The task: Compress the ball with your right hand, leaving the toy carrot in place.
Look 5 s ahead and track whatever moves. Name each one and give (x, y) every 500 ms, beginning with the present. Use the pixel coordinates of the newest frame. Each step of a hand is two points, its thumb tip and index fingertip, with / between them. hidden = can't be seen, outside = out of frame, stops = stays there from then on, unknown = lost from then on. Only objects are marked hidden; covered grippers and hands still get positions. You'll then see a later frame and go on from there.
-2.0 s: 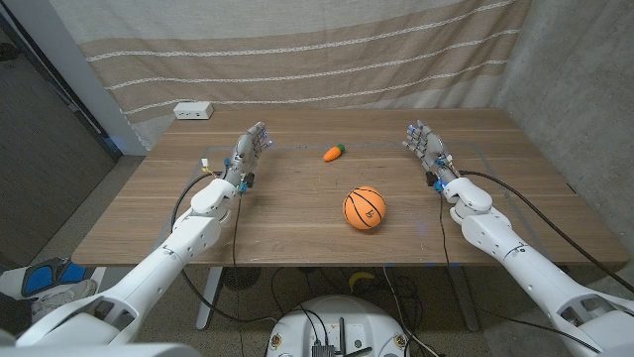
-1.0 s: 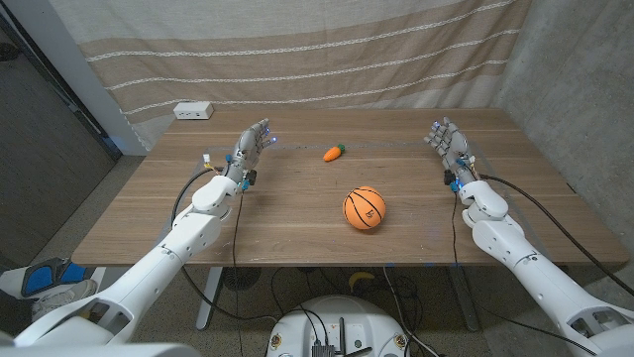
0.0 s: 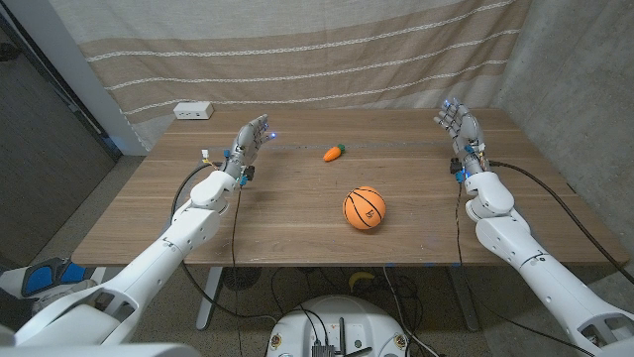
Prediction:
right robot hand: (434, 118)/(448, 100) (436, 111)/(448, 93) (434, 105)/(445, 86) (429, 98)/(438, 78) (418, 92)/(427, 72) (407, 91)/(412, 71) (399, 93)/(400, 75) (392, 96)/(393, 82) (385, 102)/(387, 89) (379, 114)/(383, 97) (374, 126)/(382, 103)

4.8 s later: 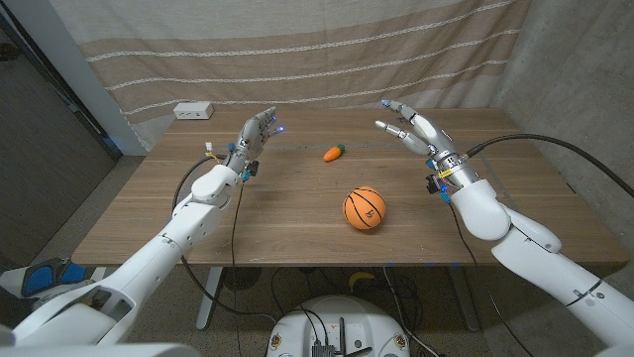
left robot hand: (283, 128)/(274, 108) (282, 130)/(274, 109) (282, 133)/(273, 111) (280, 133)/(272, 111) (280, 132)/(272, 111) (279, 132)/(271, 111) (279, 133)/(271, 112) (279, 135)/(271, 114) (279, 138)/(271, 116) stops
right robot hand: (375, 122)/(382, 101) (371, 135)/(380, 107) (365, 146)/(374, 116) (356, 152)/(366, 122) (352, 159)/(362, 130) (348, 167)/(358, 138) (345, 174)/(355, 145) (344, 181)/(353, 151) (343, 186)/(352, 159) (343, 193)/(352, 165) (343, 200)/(352, 171)

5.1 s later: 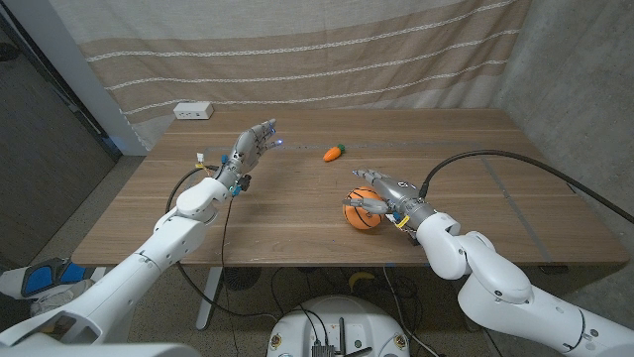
orange toy basketball: (365, 208) (365, 208) (365, 210) (365, 211) (364, 212) (365, 212) (365, 212) (369, 200) (367, 187) (367, 174) (368, 162)
right robot hand: (343, 201)/(353, 172) (343, 209)/(354, 177) (349, 218)/(356, 178) (350, 216)/(353, 178) (350, 219)/(351, 191) (352, 220)/(354, 191) (353, 219)/(354, 191) (355, 208)/(356, 181) (353, 195)/(356, 168) (353, 181)/(357, 154) (354, 167)/(358, 142)

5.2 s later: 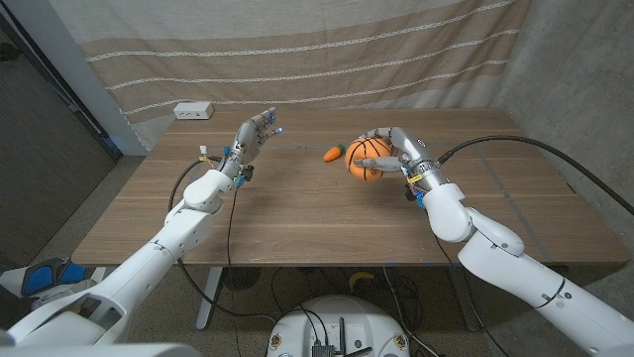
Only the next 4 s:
orange toy basketball: (369, 158) (372, 149) (376, 144) (380, 138) (384, 133) (389, 125) (395, 120) (400, 118) (405, 115)
right robot hand: (355, 162)/(360, 138) (360, 151)/(365, 127) (365, 144)/(371, 121) (371, 137)/(377, 116) (378, 131)/(383, 110) (385, 122)/(394, 103) (393, 114)/(404, 99) (402, 110)/(411, 99) (410, 106)/(417, 100)

